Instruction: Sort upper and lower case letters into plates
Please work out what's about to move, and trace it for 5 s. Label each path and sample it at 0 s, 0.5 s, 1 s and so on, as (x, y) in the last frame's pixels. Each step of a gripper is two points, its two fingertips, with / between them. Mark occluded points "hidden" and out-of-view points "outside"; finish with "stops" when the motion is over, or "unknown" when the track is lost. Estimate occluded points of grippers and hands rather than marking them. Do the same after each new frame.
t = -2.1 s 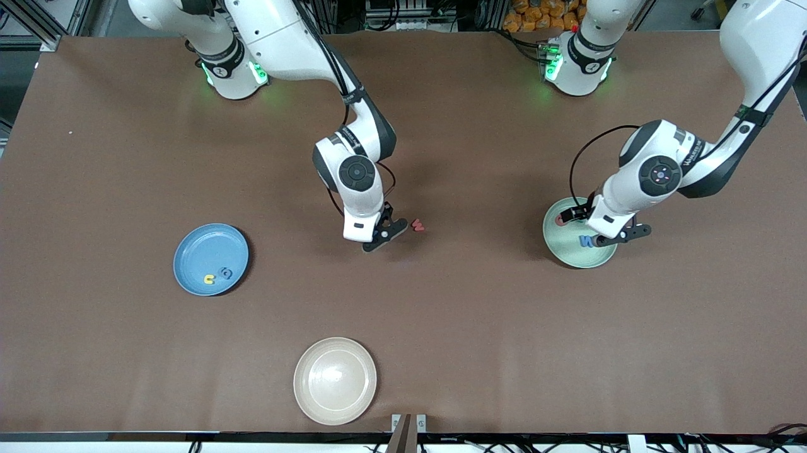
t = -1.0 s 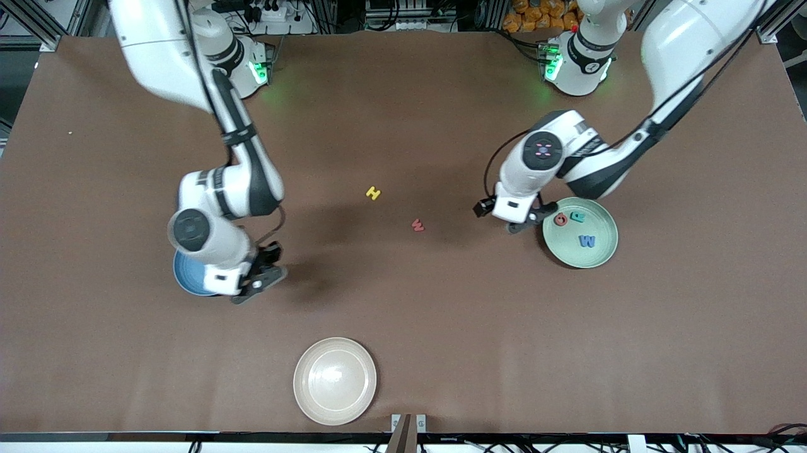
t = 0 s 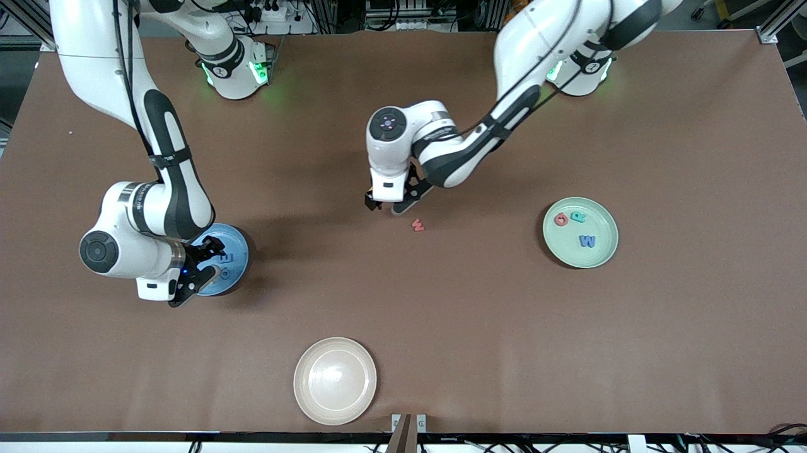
robot's left gripper: (378, 206)/(402, 186) (362, 201)/(385, 182) (364, 204)/(387, 184) (366, 203)/(384, 185) (365, 202)/(380, 184) (366, 200)/(377, 187) (367, 198)/(374, 190) (376, 212)/(383, 204) (406, 223)/(414, 214) (476, 226)/(486, 218) (540, 229)/(552, 223)
robot's right gripper: (201, 271)/(221, 253) (197, 273)/(223, 251) (197, 273)/(223, 251) (197, 274)/(223, 251) (198, 274)/(223, 251) (198, 274)/(224, 251) (199, 274)/(225, 251) (200, 275)/(225, 252) (222, 277)/(248, 254) (244, 273)/(272, 251) (272, 264)/(301, 244)

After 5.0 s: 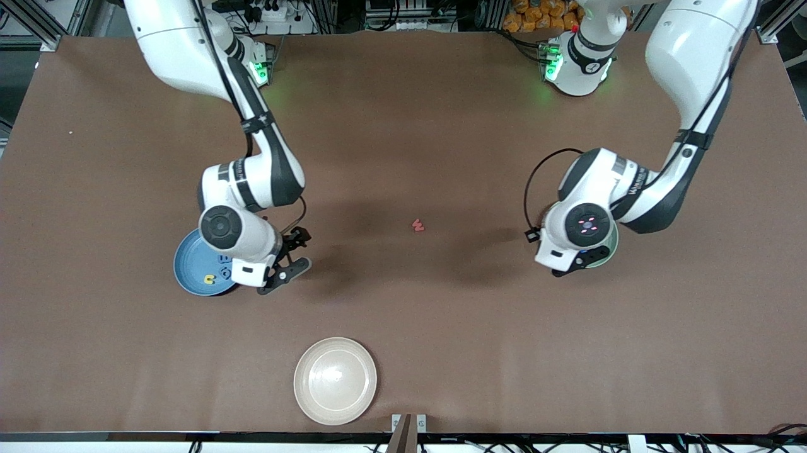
red letter w: (417, 225) hidden hidden hidden hidden hidden hidden hidden (294, 284) (275, 284) (239, 283)
robot's left gripper: (542, 229)/(554, 223) (574, 226)/(587, 223) (574, 225)/(587, 222) (567, 229)/(600, 223) (580, 231)/(618, 225) (613, 223)/(661, 220) (636, 214)/(688, 209) (646, 210)/(699, 204) (663, 199)/(716, 191) (693, 193)/(748, 186) (682, 175)/(739, 173)
robot's right gripper: (273, 263)/(303, 244) (308, 249)/(340, 235) (371, 238)/(400, 221) (400, 234)/(426, 216) (405, 229)/(432, 212) (406, 227)/(433, 211) (412, 228)/(424, 219) (404, 241)/(412, 236) (333, 273)/(342, 269) (264, 284)/(272, 278) (237, 285)/(245, 278)

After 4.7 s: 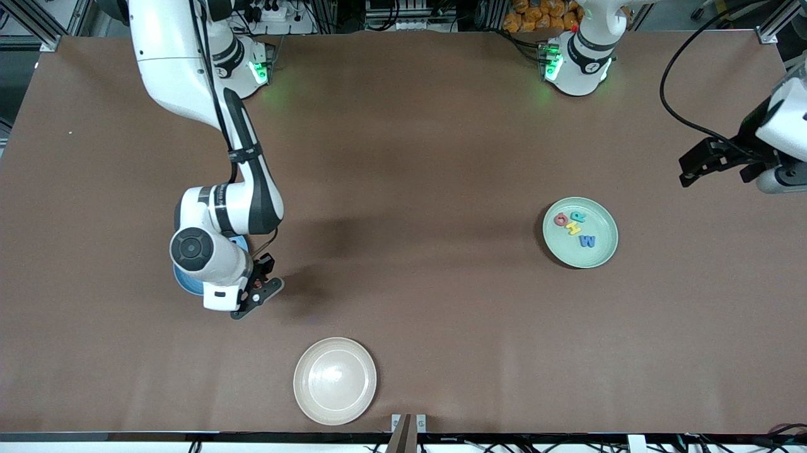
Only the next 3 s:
red letter w: (258, 284) (223, 281) hidden (207, 262) stops
robot's left gripper: (683, 183)/(738, 178) (696, 173)/(753, 172) (702, 169)/(760, 168) (719, 167)/(778, 167) (720, 167)/(778, 166) (718, 167)/(776, 167) (714, 167)/(772, 167)
robot's right gripper: (255, 284)/(263, 278) (221, 284)/(229, 277) (202, 264)/(208, 256) (182, 263)/(199, 245) (167, 263)/(197, 243) (133, 235)/(172, 218) (68, 197)/(116, 181)

